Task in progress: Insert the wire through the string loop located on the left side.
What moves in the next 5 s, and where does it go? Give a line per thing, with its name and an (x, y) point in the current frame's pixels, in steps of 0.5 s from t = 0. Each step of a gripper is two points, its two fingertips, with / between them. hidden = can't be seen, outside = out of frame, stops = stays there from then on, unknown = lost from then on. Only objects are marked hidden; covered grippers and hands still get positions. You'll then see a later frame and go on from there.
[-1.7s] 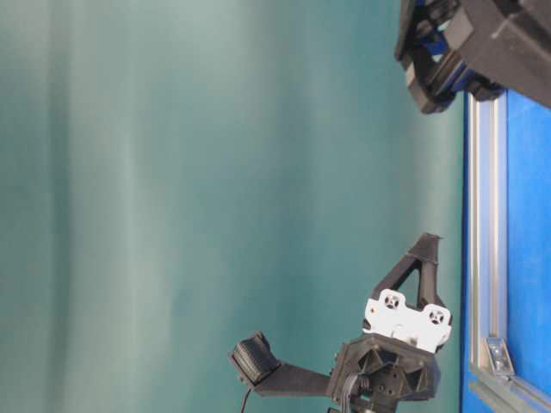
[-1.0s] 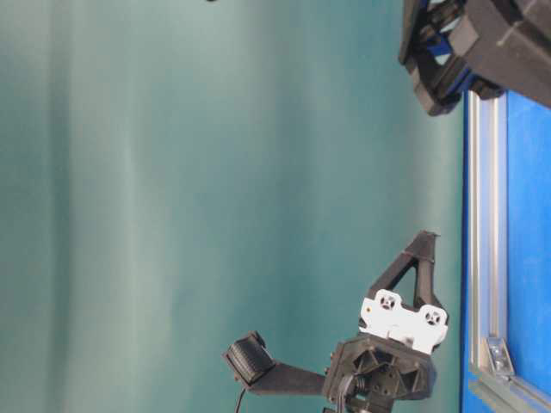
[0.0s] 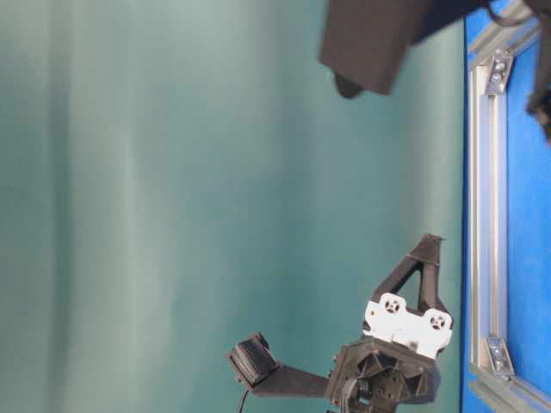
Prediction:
left gripper: (437, 237)/(433, 235) (437, 238)/(434, 236) (438, 239)/(435, 237) (440, 241)/(436, 240) (440, 243)/(437, 241) (440, 243)/(437, 241) (440, 243)/(437, 241) (442, 244)/(438, 242) stops

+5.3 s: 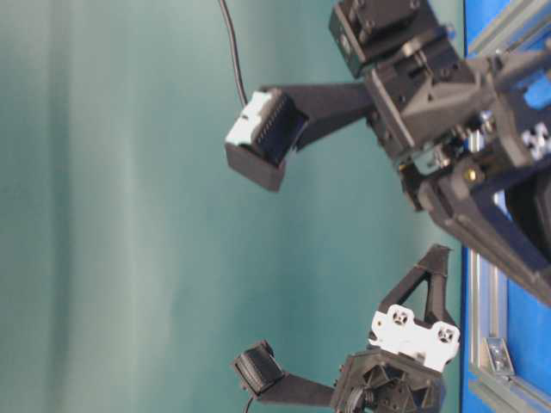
left gripper: (445, 247)/(442, 245) (447, 250)/(443, 249) (449, 254)/(445, 252) (449, 254)/(445, 252) (451, 256)/(448, 255) (451, 256)/(448, 255) (452, 257)/(448, 255) (452, 257)/(449, 256) (455, 311)/(451, 309) outside outside

